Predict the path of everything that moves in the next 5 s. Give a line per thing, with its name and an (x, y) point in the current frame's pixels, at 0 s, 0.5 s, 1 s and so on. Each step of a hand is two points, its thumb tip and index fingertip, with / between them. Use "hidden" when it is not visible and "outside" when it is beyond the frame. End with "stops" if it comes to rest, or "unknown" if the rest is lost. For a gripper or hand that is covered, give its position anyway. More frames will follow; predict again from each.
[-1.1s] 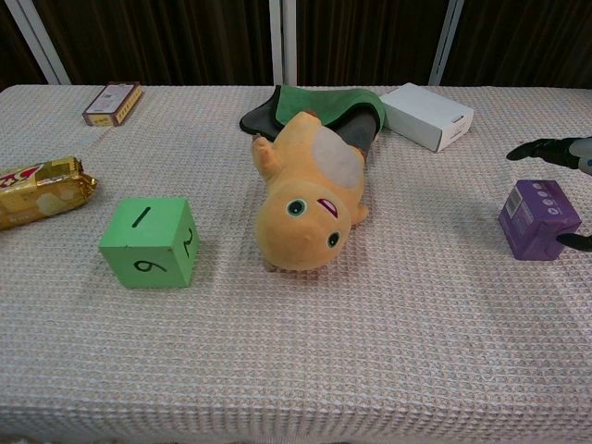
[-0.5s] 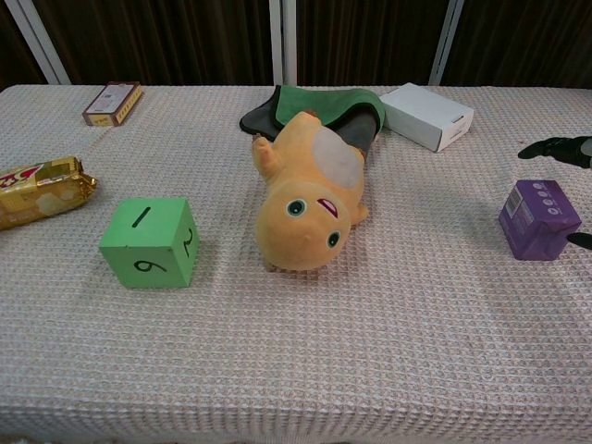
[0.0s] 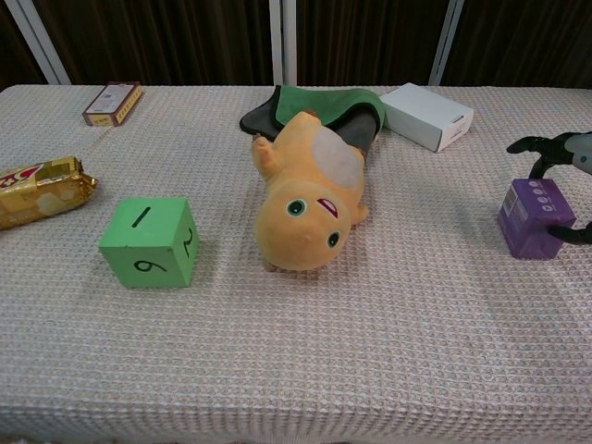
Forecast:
purple carton: (536, 218) (506, 196) (499, 205) (526, 223) (543, 229) (543, 229) (541, 230) (524, 224) (492, 209) (492, 214) (515, 228)
right robot hand: (549, 230)/(508, 150) (519, 210)/(485, 121) (518, 222)/(489, 134) (551, 244)/(515, 159) (570, 251)/(525, 164) (556, 249)/(506, 163) (535, 250)/(485, 168) (519, 241)/(474, 156) (496, 220)/(470, 127) (503, 220)/(487, 126) (533, 235)/(515, 144)

